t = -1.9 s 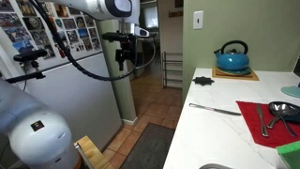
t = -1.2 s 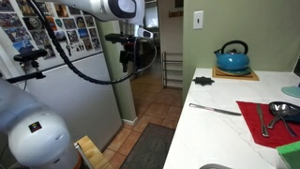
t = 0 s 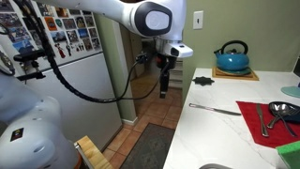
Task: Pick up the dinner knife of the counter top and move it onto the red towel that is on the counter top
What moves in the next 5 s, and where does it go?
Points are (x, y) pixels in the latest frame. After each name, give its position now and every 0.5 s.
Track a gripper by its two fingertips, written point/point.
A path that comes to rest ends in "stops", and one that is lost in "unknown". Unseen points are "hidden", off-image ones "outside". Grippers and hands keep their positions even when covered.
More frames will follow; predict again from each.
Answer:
gripper: (163, 98)/(163, 88) (173, 103)/(177, 93) (179, 102)/(183, 91) (193, 109)/(197, 98) (200, 112)/(203, 101) (201, 109)/(204, 99) (202, 112)/(205, 100) (202, 114)/(205, 101) (202, 115)/(204, 104) (205, 110)/(205, 106) (205, 109)/(205, 106)

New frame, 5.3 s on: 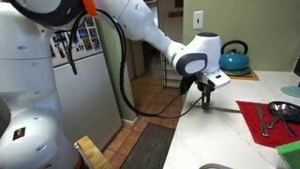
silver dinner knife: (217, 108) (220, 109) (219, 108) (219, 107) (222, 106) (226, 106) (230, 106) (231, 107) stops
gripper: (206, 110)/(206, 107) (209, 111)/(209, 109) (209, 110)/(208, 108) (208, 110)/(207, 108) (210, 111)/(209, 109) (216, 112)/(214, 110) (222, 110)/(220, 108) (224, 111)/(222, 109) (226, 112)/(222, 108) (228, 114)/(219, 103) (227, 111)/(217, 99)

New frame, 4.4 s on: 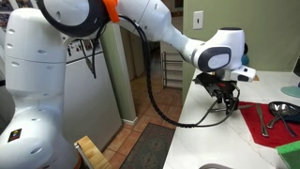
gripper: (229, 114)/(220, 104) (227, 112)/(217, 99) (226, 110)/(217, 98) (228, 109)/(217, 97) (226, 110)/(215, 98) (227, 116)/(216, 102) (228, 118)/(217, 104) (228, 120)/(218, 106) (226, 114)/(220, 106) (224, 110)/(222, 107) (224, 110)/(223, 107)

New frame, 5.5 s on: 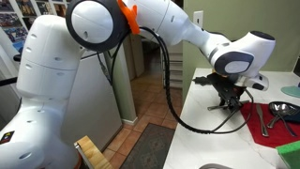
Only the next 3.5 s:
silver dinner knife: (229, 105) (229, 105) (229, 104) (229, 104) (230, 104) (232, 107) (240, 111) (240, 112)
gripper: (225, 111)/(221, 107) (225, 114)/(220, 108) (223, 109)/(223, 109) (223, 109)/(223, 109) (225, 109)/(225, 109) (227, 109)/(227, 109) (236, 99)/(228, 97) (245, 89)/(224, 84)

